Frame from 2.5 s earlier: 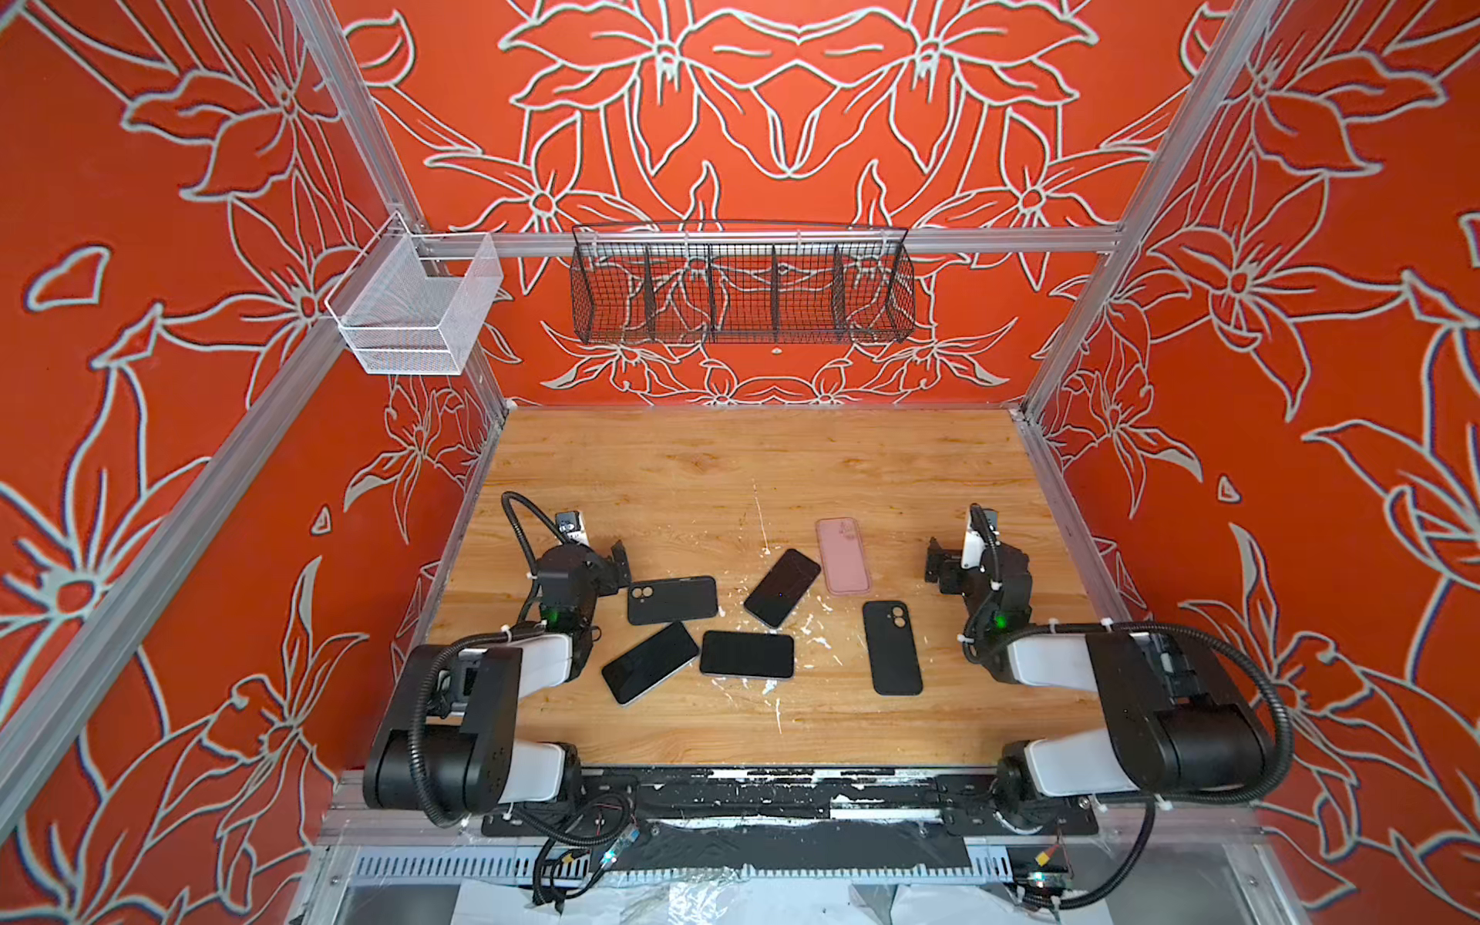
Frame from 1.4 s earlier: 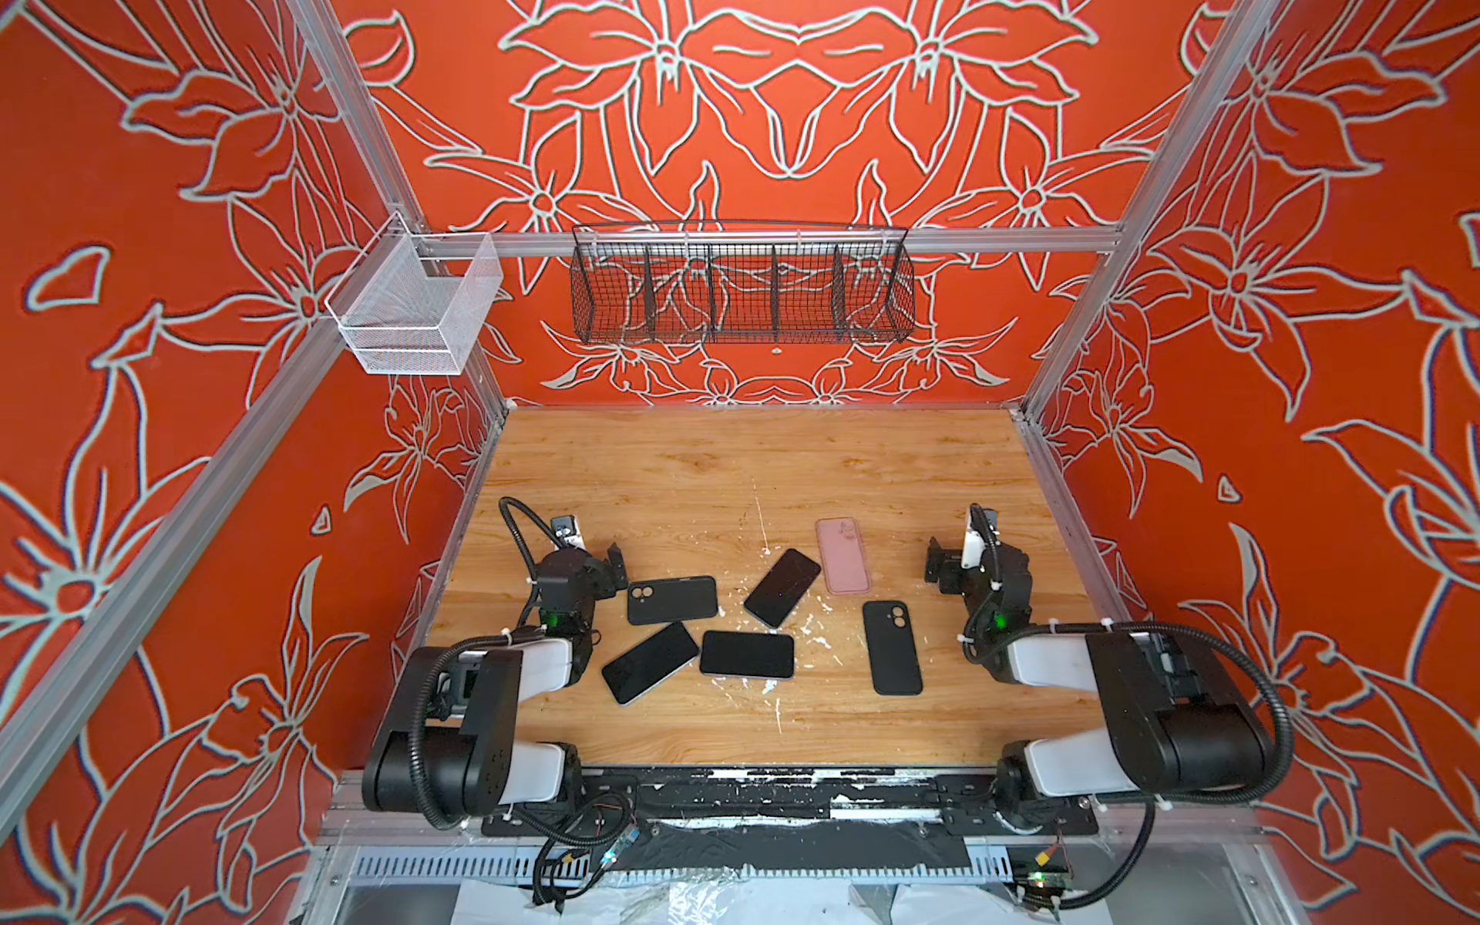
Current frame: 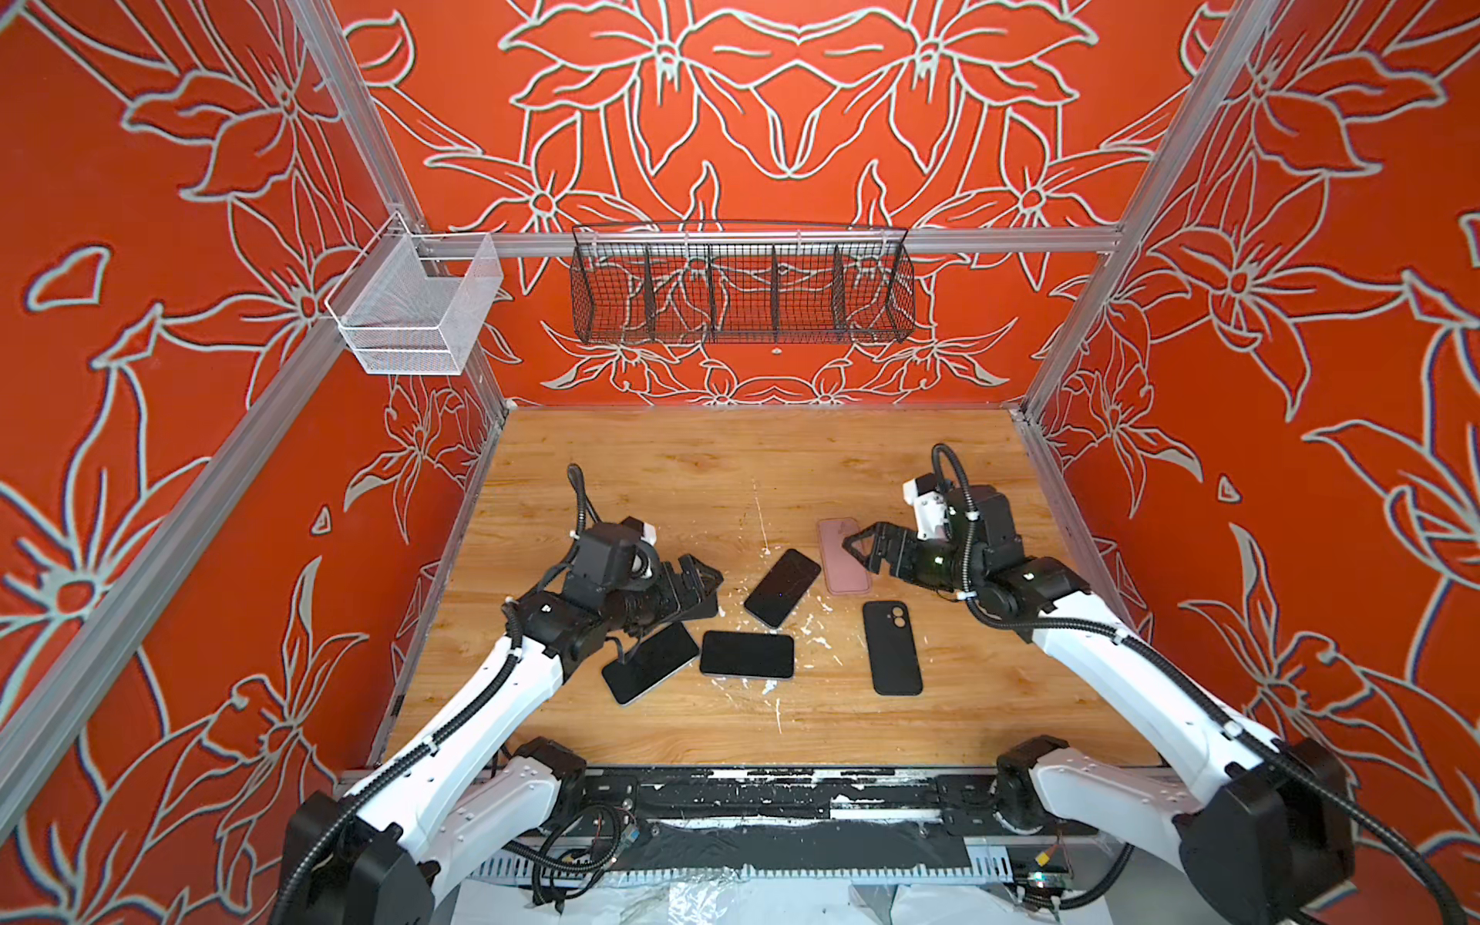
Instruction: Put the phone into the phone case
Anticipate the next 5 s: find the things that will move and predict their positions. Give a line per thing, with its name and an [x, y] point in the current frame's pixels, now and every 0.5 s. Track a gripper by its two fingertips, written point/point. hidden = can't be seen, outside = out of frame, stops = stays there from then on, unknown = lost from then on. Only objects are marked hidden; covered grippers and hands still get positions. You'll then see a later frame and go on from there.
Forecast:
left gripper: [721, 576]/[701, 592] [737, 591]/[716, 612] [744, 579]/[723, 604] [751, 581]/[732, 605] [760, 583]/[742, 608] [765, 579]/[749, 604] [769, 569]/[757, 594] [767, 568]/[757, 590] [761, 570]/[754, 588] [760, 565]/[754, 582] [758, 560]/[754, 576]
right gripper: [844, 541]/[869, 569] [814, 532]/[835, 549] [773, 549]/[798, 561] [770, 549]/[797, 559] [770, 554]/[800, 564] [771, 558]/[801, 568] [772, 560]/[802, 571] [772, 557]/[802, 571] [772, 555]/[802, 569] [778, 547]/[807, 561] [784, 539]/[812, 553]

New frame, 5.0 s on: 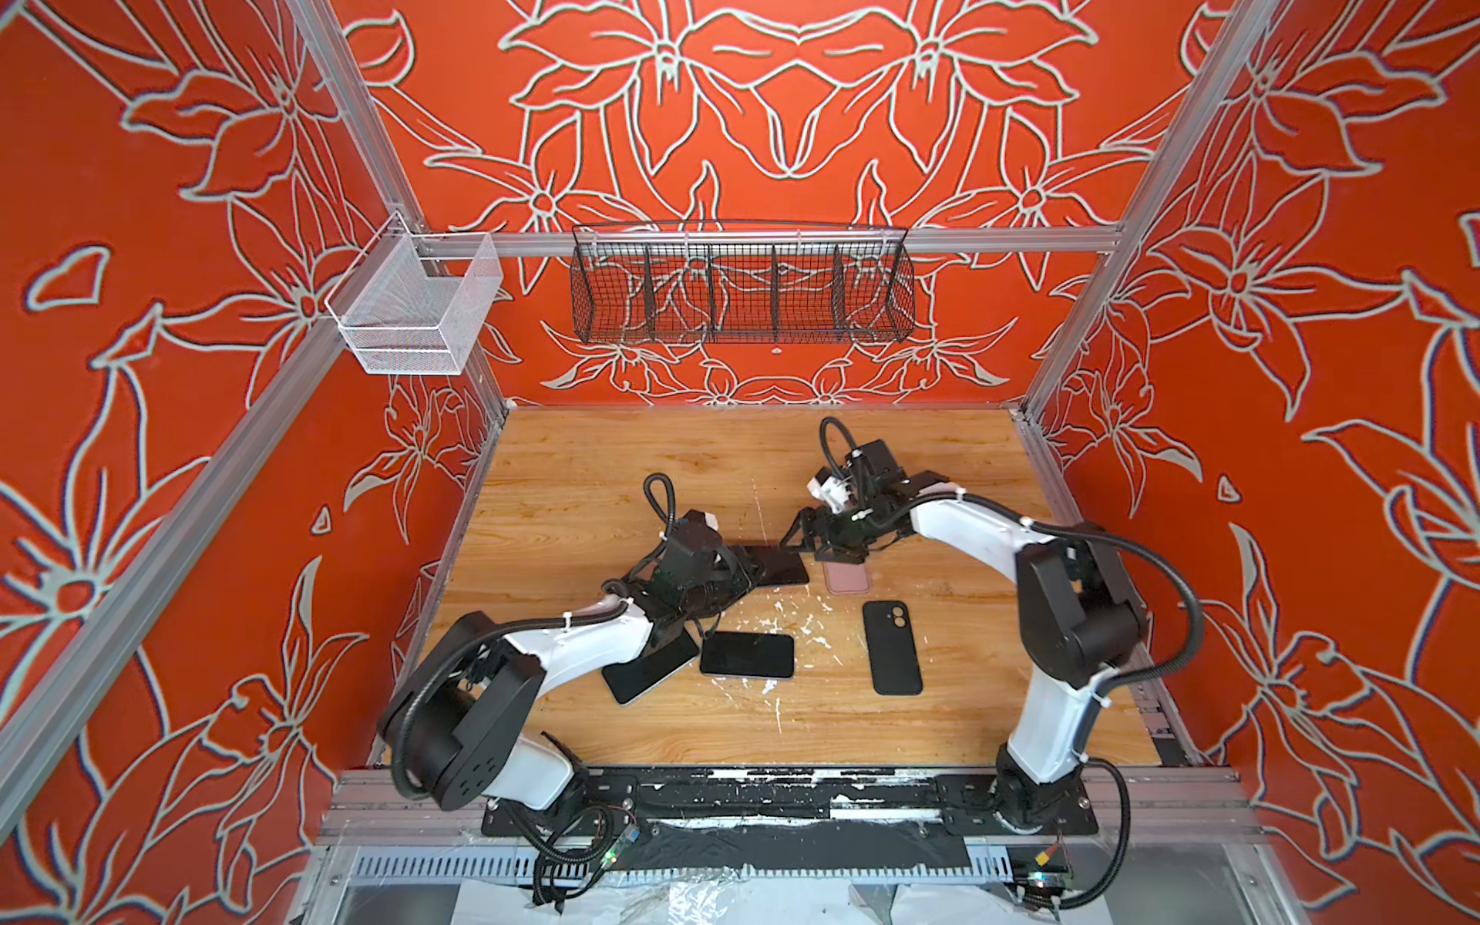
dark phone with purple edge: [765, 564] [775, 531] [788, 524] [801, 521] [814, 517] [823, 517] [827, 515] [861, 514] [947, 547] [1014, 599] [1036, 620]
left gripper: [758, 560]/[754, 576] [765, 528]/[762, 544] [771, 521]/[768, 535] [780, 518]/[778, 530] [794, 512]/[792, 523] [804, 512]/[802, 521] [801, 500]/[796, 514] [786, 483]/[777, 501] [806, 530]/[792, 533] [847, 608]/[826, 600] [874, 634]/[849, 622]
right gripper: [784, 539]/[812, 553] [845, 521]/[871, 543] [871, 531]/[889, 551] [856, 528]/[872, 548] [835, 513]/[851, 534] [828, 514]/[839, 530] [830, 515]/[842, 530] [862, 514]/[871, 530] [939, 544]/[944, 561] [1001, 591]/[1002, 609] [1022, 610]/[1022, 629]

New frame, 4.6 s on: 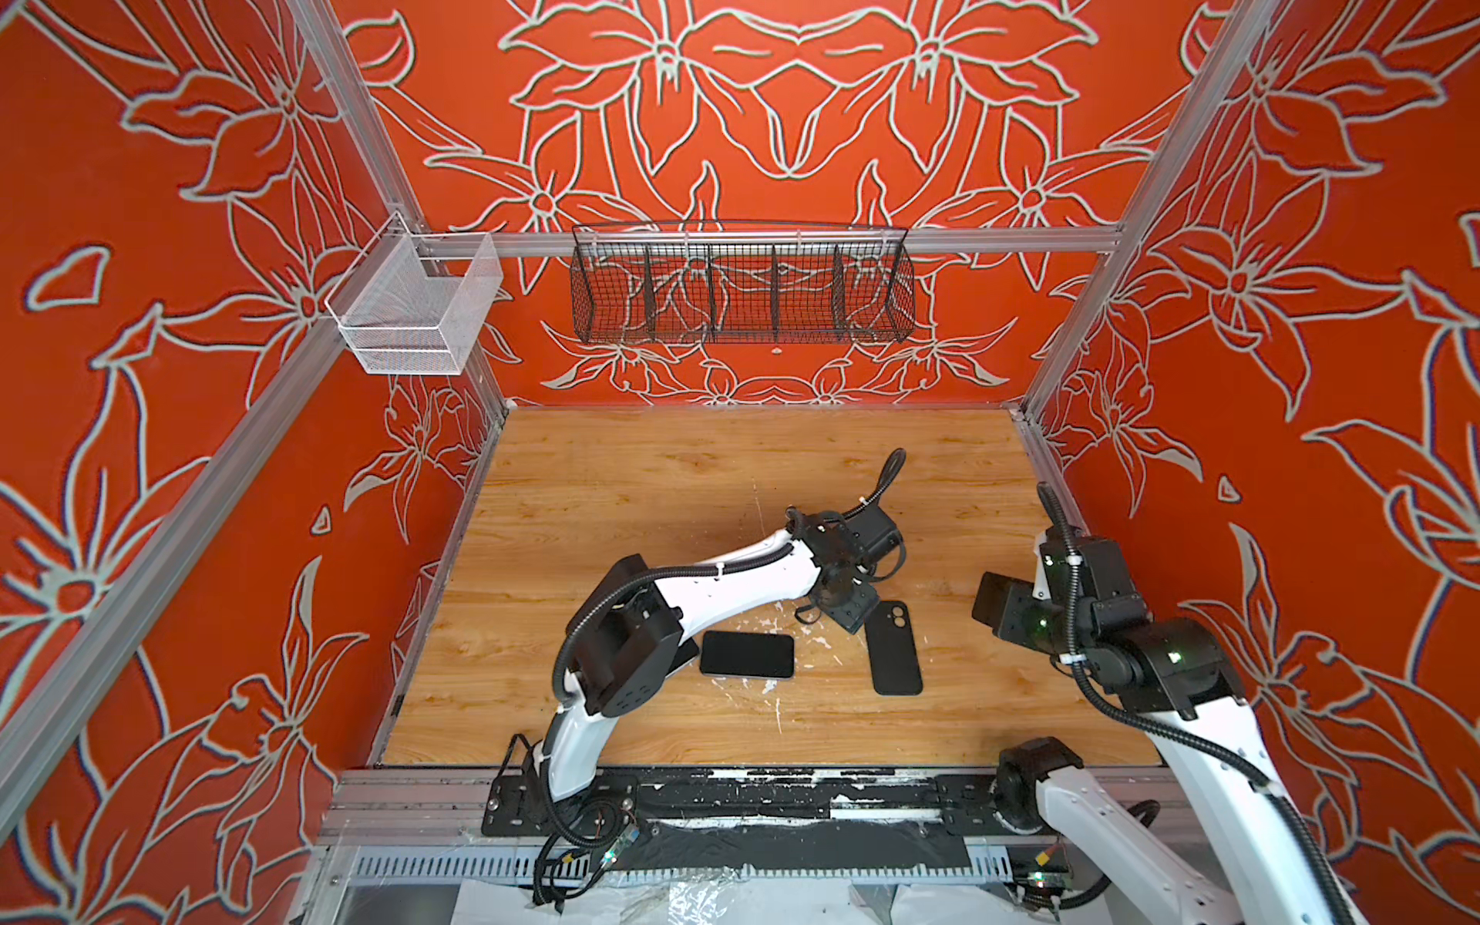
dark phone with purple edge: [1031, 613] [1036, 621] [1031, 625] [943, 593] [881, 580] [865, 573] [864, 573] [858, 572] [835, 561] [801, 545] [769, 537]
black phone case: hidden hidden hidden [671, 599] [671, 599] [672, 598] [682, 591] [715, 575] [746, 562] stops
left gripper: [858, 629]/[835, 617] [869, 632]/[844, 621] [841, 623]/[814, 613] [659, 573]/[608, 581] [641, 585]/[592, 599] [646, 588]/[604, 601] [655, 587]/[623, 596] [684, 572]/[656, 579] [717, 555]/[688, 560] [712, 541]/[689, 553] [706, 528]/[696, 546]
right gripper: [1017, 604]/[1017, 622] [1023, 612]/[1023, 631] [1019, 616]/[1019, 634] [928, 593]/[935, 607] [875, 580]/[882, 594] [865, 573]/[872, 587] [865, 573]/[872, 587] [862, 571]/[869, 585] [841, 557]/[848, 570] [808, 539]/[816, 553] [780, 528]/[790, 544]

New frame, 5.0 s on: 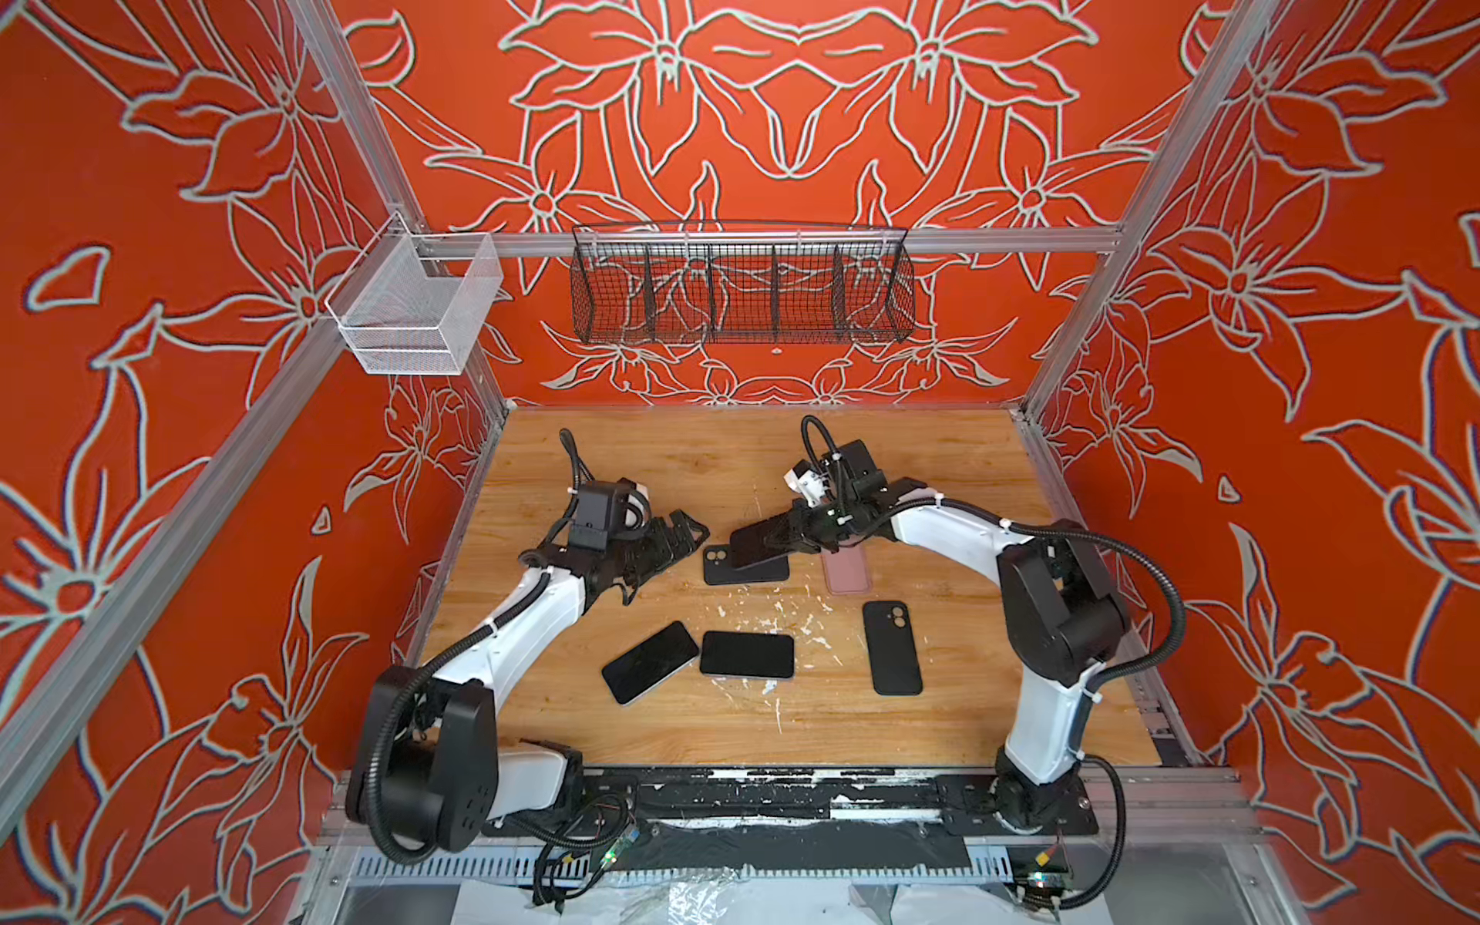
dark phone with purple edge: [770, 536] [752, 546] [747, 553] stops
left gripper: [705, 527]/[696, 546] [708, 532]/[694, 555] [721, 543]/[701, 569] [722, 546]/[703, 576] [728, 543]/[705, 576] stops
right gripper: [782, 527]/[791, 543] [763, 534]/[775, 550] [761, 541]/[772, 557] [761, 541]/[772, 557] [759, 542]/[771, 558] [754, 544]/[768, 561] stops

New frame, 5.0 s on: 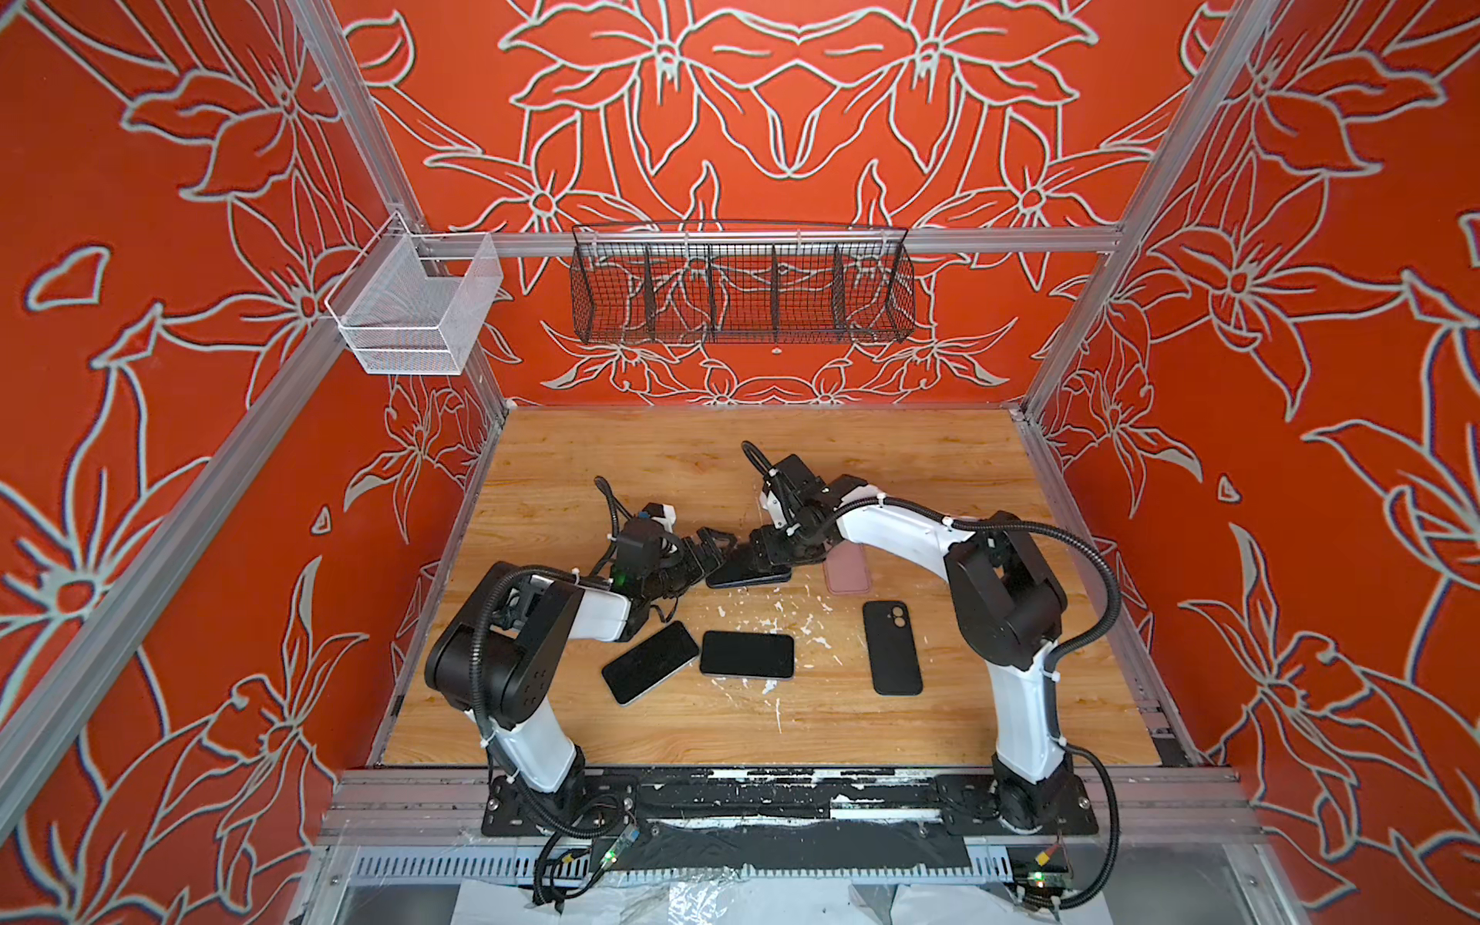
dark phone with purple edge: [747, 562] [747, 562] [747, 562] [747, 560] [747, 558] [745, 556] [741, 553] [738, 553] [740, 548] [737, 508] [733, 465]
black phone case: [747, 564] [747, 564] [747, 564] [747, 562] [747, 560] [745, 558] [741, 556] [738, 555] [740, 551] [737, 510] [733, 467]
left gripper: [735, 539]/[708, 576] [734, 539]/[708, 574] [728, 539]/[708, 569] [729, 541]/[710, 569] [730, 543]/[712, 569] [728, 544]/[712, 568] [723, 545]/[712, 567] [720, 546]/[710, 568] [721, 544]/[712, 565] [723, 507]/[711, 527] [724, 467]/[710, 488]
right gripper: [747, 541]/[765, 562] [749, 538]/[767, 561] [756, 543]/[772, 567] [759, 542]/[774, 566] [762, 540]/[776, 565] [763, 539]/[777, 563] [763, 539]/[777, 562] [763, 539]/[777, 562] [765, 537]/[779, 560] [786, 509]/[801, 533] [807, 479]/[823, 504]

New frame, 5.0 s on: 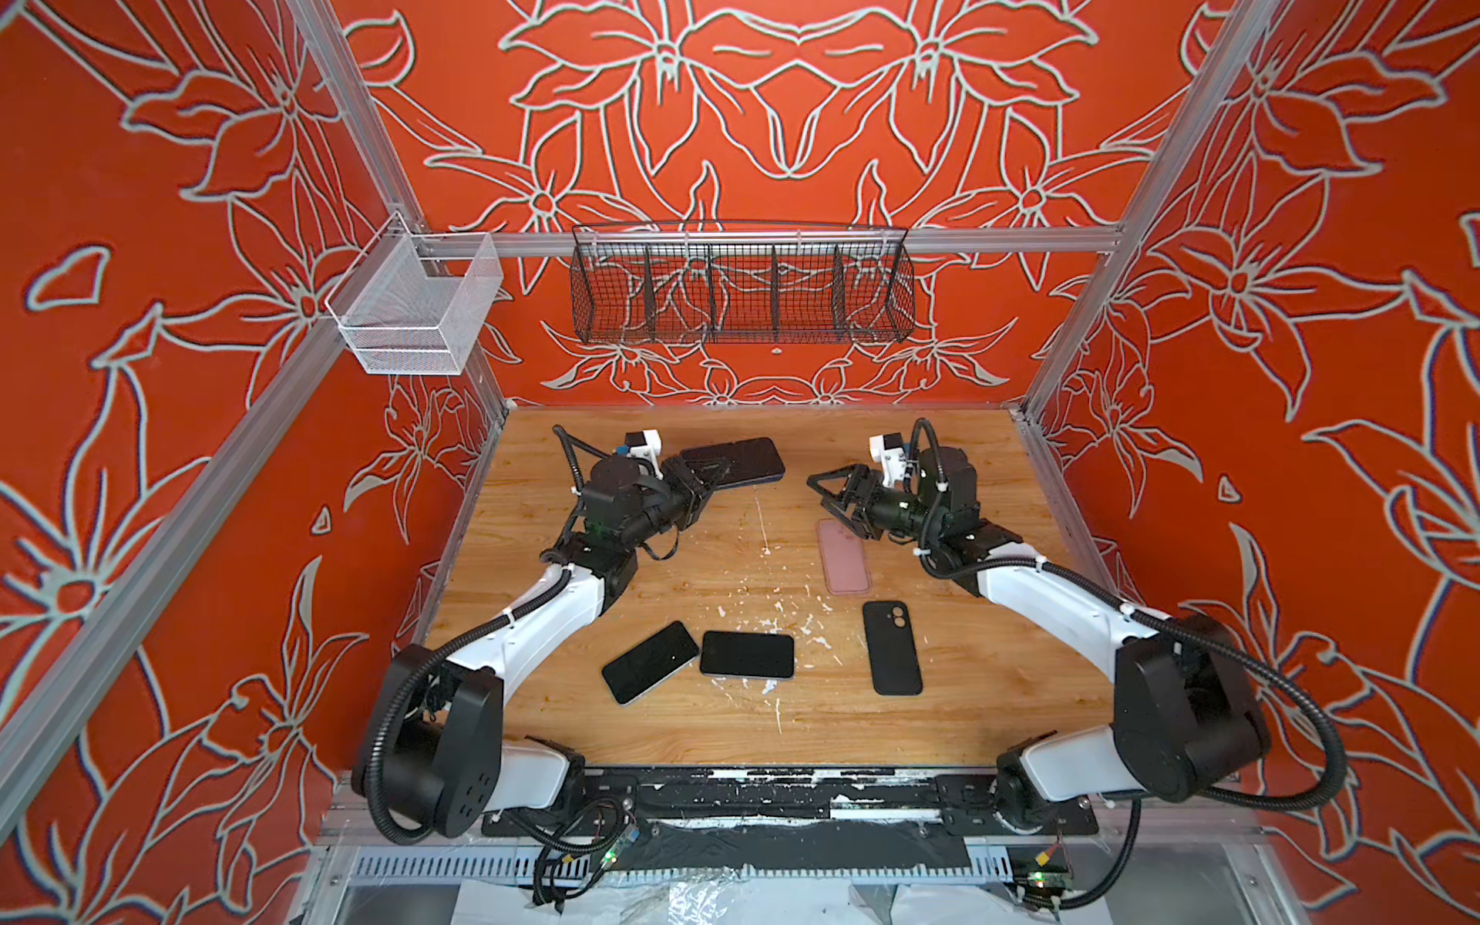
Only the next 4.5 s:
right gripper: [807, 479]/[823, 504] [788, 464]/[795, 488] [777, 462]/[783, 483] [774, 466]/[781, 484] [773, 473]/[780, 489] [771, 475]/[778, 492] [765, 469]/[772, 487] [763, 469]/[769, 487] [754, 475]/[756, 494] [754, 472]/[754, 493]

